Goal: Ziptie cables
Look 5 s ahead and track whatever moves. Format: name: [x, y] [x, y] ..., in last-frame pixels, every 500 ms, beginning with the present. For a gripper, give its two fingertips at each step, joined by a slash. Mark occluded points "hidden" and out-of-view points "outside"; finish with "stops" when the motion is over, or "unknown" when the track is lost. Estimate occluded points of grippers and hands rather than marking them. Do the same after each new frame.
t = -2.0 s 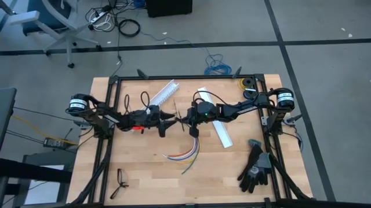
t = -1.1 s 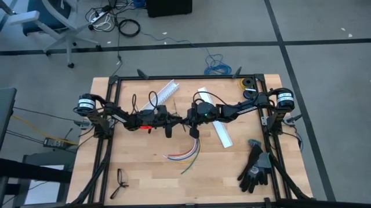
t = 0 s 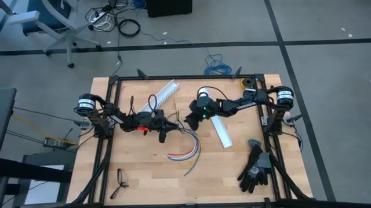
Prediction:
multicolored wire bundle: [188, 146] [188, 146] [188, 146] [183, 145] [182, 141] [183, 136] [183, 129] [184, 132] stops
black zip tie: [181, 125] [181, 125] [181, 126] [182, 131] [188, 136] [197, 136] [202, 130] [198, 128] [196, 127] stops
robot's left gripper: [178, 126]/[178, 127] [177, 126]/[178, 128] [177, 125]/[178, 127] [167, 121]/[167, 122] [162, 115]/[163, 116] [165, 114]/[166, 115] [165, 109]/[166, 111] [166, 111]/[168, 116] [179, 115]/[180, 120] [185, 115]/[186, 121] [181, 118]/[182, 124]
robot's right gripper: [184, 121]/[185, 118] [177, 118]/[179, 116] [175, 118]/[175, 118] [179, 125]/[179, 125] [191, 130]/[191, 130] [203, 130]/[203, 130] [207, 128]/[207, 128] [203, 129]/[203, 129] [202, 129]/[202, 129] stops

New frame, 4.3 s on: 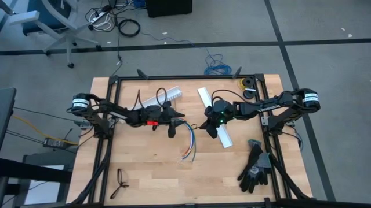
black zip tie: [195, 127] [195, 127] [195, 128] [195, 129] [196, 132] [198, 137] [198, 138] [196, 136] [196, 134] stops
robot's left gripper: [185, 116]/[186, 121] [182, 118]/[182, 124] [181, 116]/[181, 122] [185, 119]/[184, 124] [183, 118]/[183, 119] [180, 115]/[180, 115] [182, 117]/[181, 121] [188, 120]/[187, 125] [192, 125]/[191, 130] [192, 124]/[191, 129] [196, 124]/[195, 129]
robot's right gripper: [199, 128]/[199, 128] [200, 128]/[200, 128] [200, 130]/[200, 130] [200, 130]/[200, 130] [200, 133]/[200, 133] [201, 139]/[201, 139] [201, 139]/[201, 139] [201, 135]/[201, 135] [201, 133]/[201, 133] [201, 133]/[201, 133] [200, 130]/[200, 130]

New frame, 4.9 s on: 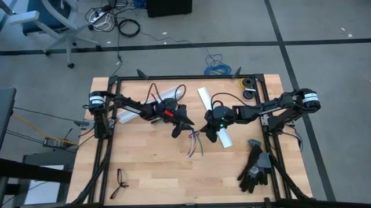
black zip tie: [195, 133] [195, 132] [195, 132] [196, 131] [196, 130] [196, 130] [197, 129] [197, 125] [197, 121] stops
robot's left gripper: [194, 124]/[193, 129] [196, 126]/[195, 130] [198, 126]/[197, 130] [198, 126]/[197, 130] [197, 127]/[197, 128] [196, 128]/[196, 129] [195, 129]/[195, 130] [197, 122]/[197, 123] [198, 120]/[198, 121] [197, 117]/[197, 118] [197, 117]/[197, 118]
robot's right gripper: [200, 131]/[200, 131] [200, 129]/[200, 129] [199, 129]/[199, 129] [199, 127]/[199, 127] [199, 127]/[199, 127] [199, 126]/[199, 126] [205, 117]/[205, 117] [215, 120]/[215, 120] [211, 119]/[211, 119] [199, 121]/[199, 120] [198, 117]/[200, 115]

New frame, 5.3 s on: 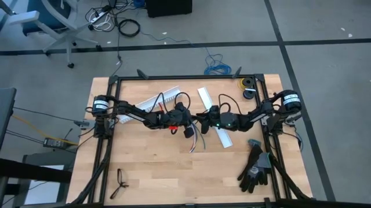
black zip tie: [197, 118] [197, 118] [198, 117] [201, 116] [203, 114] [206, 118] [207, 116] stops
robot's left gripper: [197, 117]/[197, 118] [196, 117]/[197, 118] [194, 119]/[194, 120] [194, 119]/[194, 120] [196, 123]/[196, 125] [197, 123]/[198, 126] [197, 113]/[198, 118] [180, 106]/[182, 110] [173, 109]/[176, 113] stops
robot's right gripper: [194, 116]/[196, 114] [195, 114]/[195, 114] [200, 109]/[200, 109] [210, 100]/[210, 100] [213, 98]/[213, 98] [211, 107]/[212, 107] [213, 110]/[215, 107] [210, 107]/[212, 105] [209, 94]/[211, 92] [196, 104]/[198, 102] [187, 109]/[189, 107]

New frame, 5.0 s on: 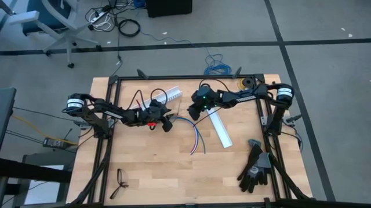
robot's left gripper: [172, 110]/[174, 114] [176, 108]/[179, 112] [180, 106]/[183, 110] [180, 108]/[180, 108] [177, 105]/[177, 105] [181, 109]/[182, 111] [190, 107]/[192, 109] [179, 107]/[180, 108] [178, 108]/[179, 108] stops
robot's right gripper: [187, 109]/[189, 107] [189, 110]/[190, 108] [191, 114]/[192, 112] [191, 116]/[192, 114] [191, 116]/[192, 114] [192, 117]/[193, 115] stops

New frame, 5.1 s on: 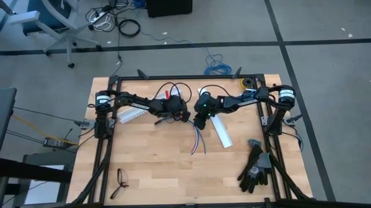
multicolored wire bundle: [188, 129] [188, 130] [187, 131] [187, 131] [187, 131] [187, 131] [187, 131] [190, 133] [197, 137] stops
black zip tie: [208, 115] [208, 115] [207, 115] [207, 115] [207, 115] [207, 115] [207, 115] [215, 119] [225, 130] [229, 135] [224, 131]
black zip tie: [173, 115] [170, 116] [166, 118] [163, 119] [161, 119] [159, 120] [158, 119] [160, 119] [167, 118] [175, 118] [180, 117]
robot's left gripper: [179, 110]/[179, 110] [176, 105]/[176, 105] [170, 100]/[170, 100] [170, 114]/[170, 114] [165, 118]/[165, 118] [159, 119]/[159, 119] [159, 119]/[159, 119] [162, 118]/[162, 118] [169, 118]/[169, 118] [179, 117]/[179, 117] [184, 111]/[184, 112]
robot's right gripper: [193, 120]/[194, 117] [190, 123]/[191, 120] [189, 124]/[189, 121] [183, 125]/[183, 121] [170, 126]/[169, 123] [161, 128]/[159, 122] [168, 124]/[167, 121] [173, 123]/[173, 123] [184, 122]/[184, 122] [185, 121]/[185, 121] [181, 119]/[181, 119]

